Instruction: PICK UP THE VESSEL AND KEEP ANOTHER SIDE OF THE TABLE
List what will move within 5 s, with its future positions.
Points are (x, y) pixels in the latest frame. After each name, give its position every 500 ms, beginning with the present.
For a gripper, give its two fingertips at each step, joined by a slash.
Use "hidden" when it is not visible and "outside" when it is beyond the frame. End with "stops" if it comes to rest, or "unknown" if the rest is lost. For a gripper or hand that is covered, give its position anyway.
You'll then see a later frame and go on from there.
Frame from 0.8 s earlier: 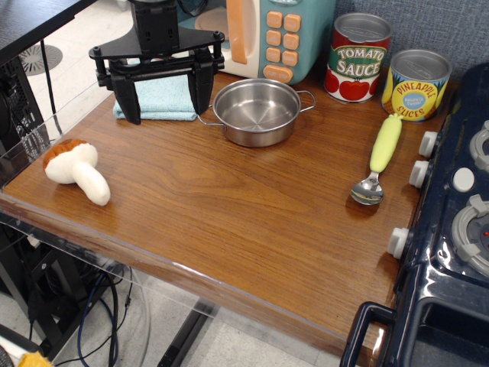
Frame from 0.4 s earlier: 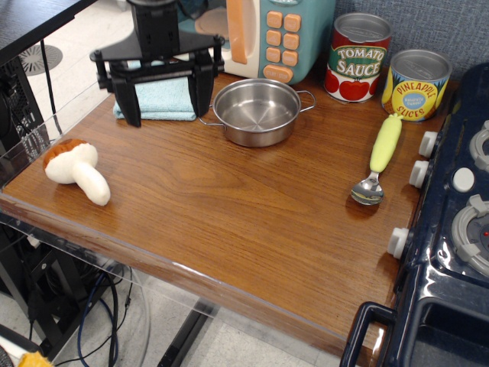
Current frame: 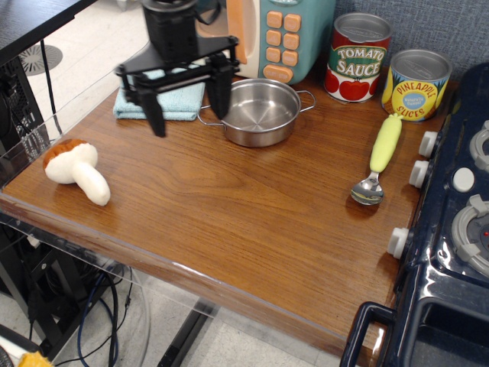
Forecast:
small steel pot: (257, 112) (257, 112) (257, 112) (262, 114) (271, 117) (276, 120) (280, 126) (294, 166) (315, 231) (312, 246) (309, 251)
black robot gripper: (161, 136)/(222, 119) (199, 139)/(247, 112) (218, 151)/(255, 126) (233, 154)/(254, 137) (242, 150)/(252, 141) (242, 152)/(252, 144) (239, 160)/(249, 152) (249, 202)/(260, 192) (268, 266)/(280, 255) (263, 286)/(278, 273) (249, 293)/(289, 272)

